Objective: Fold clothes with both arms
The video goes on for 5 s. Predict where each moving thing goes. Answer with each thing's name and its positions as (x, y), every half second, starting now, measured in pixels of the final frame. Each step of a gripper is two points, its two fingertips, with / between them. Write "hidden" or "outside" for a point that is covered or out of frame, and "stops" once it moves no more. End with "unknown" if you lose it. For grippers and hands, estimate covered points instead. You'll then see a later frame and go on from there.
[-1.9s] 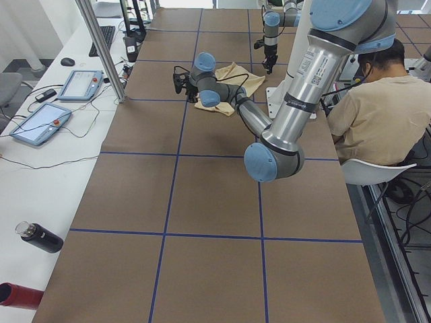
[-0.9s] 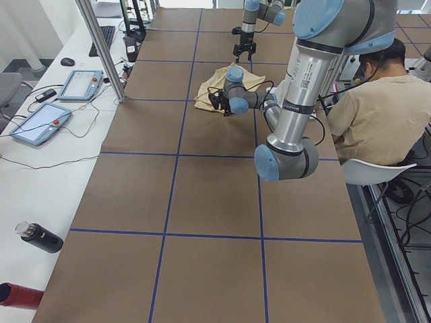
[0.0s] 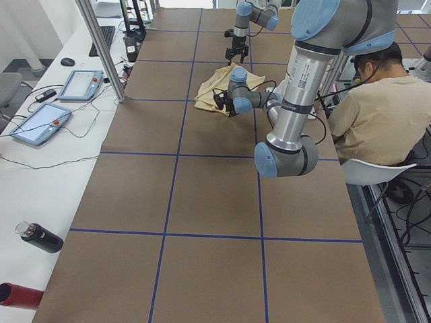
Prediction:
pale yellow shirt: (229, 88) (229, 88) (224, 91) (217, 96) (213, 98) stops
robot's left gripper: (230, 117)/(227, 111) (229, 115)/(228, 114) (214, 113)/(213, 113) (181, 108)/(181, 108) (172, 105)/(172, 101) (177, 106)/(176, 100) (178, 107)/(176, 100) (178, 106)/(176, 100) (178, 106)/(176, 99) stops
robot's right gripper: (230, 66)/(241, 64) (230, 66)/(241, 64) (230, 66)/(241, 64) (229, 69)/(240, 67) (228, 76)/(239, 73) (241, 86)/(251, 82) (239, 88)/(249, 84) (237, 88)/(247, 84) (238, 88)/(246, 85) (240, 89)/(243, 87) (241, 87)/(242, 87)

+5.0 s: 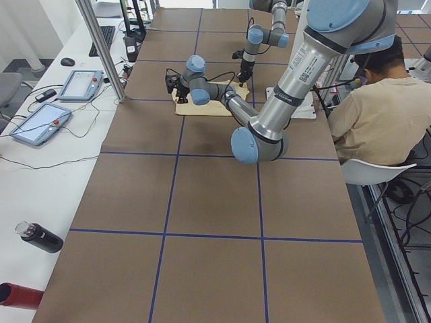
pale yellow shirt: (211, 98) (212, 97) (213, 96) (214, 96) (215, 96) (215, 96) (215, 96) (215, 96) (215, 95) (220, 95) (224, 94)
robot's left gripper: (179, 103)/(177, 97) (187, 101)/(186, 95) (224, 109)/(221, 102) (241, 110)/(238, 104) (249, 109)/(246, 104) (252, 110)/(249, 104) (255, 110)/(251, 105) (255, 110)/(252, 106) (253, 106)/(253, 106) (256, 101)/(256, 101) (265, 95)/(265, 95)
robot's right gripper: (241, 87)/(242, 87) (242, 83)/(242, 83) (245, 80)/(246, 80) (246, 80)/(247, 80) (246, 80)/(247, 80) (246, 80)/(247, 80) (246, 80)/(247, 80) (246, 80)/(247, 80) (246, 80)/(247, 80) (247, 79)/(247, 79) (253, 73)/(253, 73)

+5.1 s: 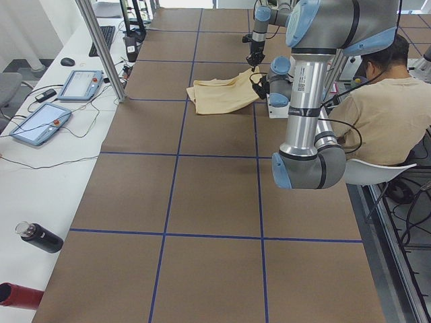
pale yellow shirt: (225, 94) (218, 95) (212, 96) (205, 95) (201, 95) stops
robot's left gripper: (265, 92)/(265, 92) (243, 89)/(243, 89) (217, 98)/(217, 98) (205, 104)/(205, 104) (194, 110)/(194, 109) (187, 116)/(185, 111) (181, 117)/(179, 111) (173, 124)/(173, 117) (163, 151)/(165, 144) (156, 188)/(159, 183) (152, 213)/(163, 193)
robot's right gripper: (253, 71)/(254, 71) (235, 68)/(235, 68) (215, 71)/(215, 71) (201, 78)/(201, 78) (189, 82)/(190, 82) (169, 81)/(177, 80) (161, 66)/(173, 64) (168, 47)/(177, 45) (181, 25)/(187, 23) (197, 15)/(199, 11) (201, 12)/(202, 7)

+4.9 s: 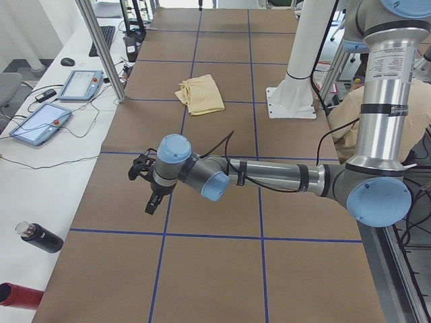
robot's left gripper: (152, 209)/(162, 192) (158, 215)/(166, 193) (170, 221)/(177, 198) (178, 226)/(184, 203) (176, 214)/(183, 192) (175, 204)/(183, 182) (175, 197)/(183, 175) (171, 202)/(180, 181) (168, 212)/(176, 190) stops
robot's right gripper: (201, 12)/(202, 8) (203, 12)/(204, 8) (203, 9)/(204, 5) (204, 10)/(206, 5) (206, 13)/(207, 9) (206, 13)/(206, 9) (206, 13)/(206, 9) (210, 14)/(210, 9) (210, 14)/(209, 7) (211, 15)/(210, 8) (212, 16)/(212, 10)

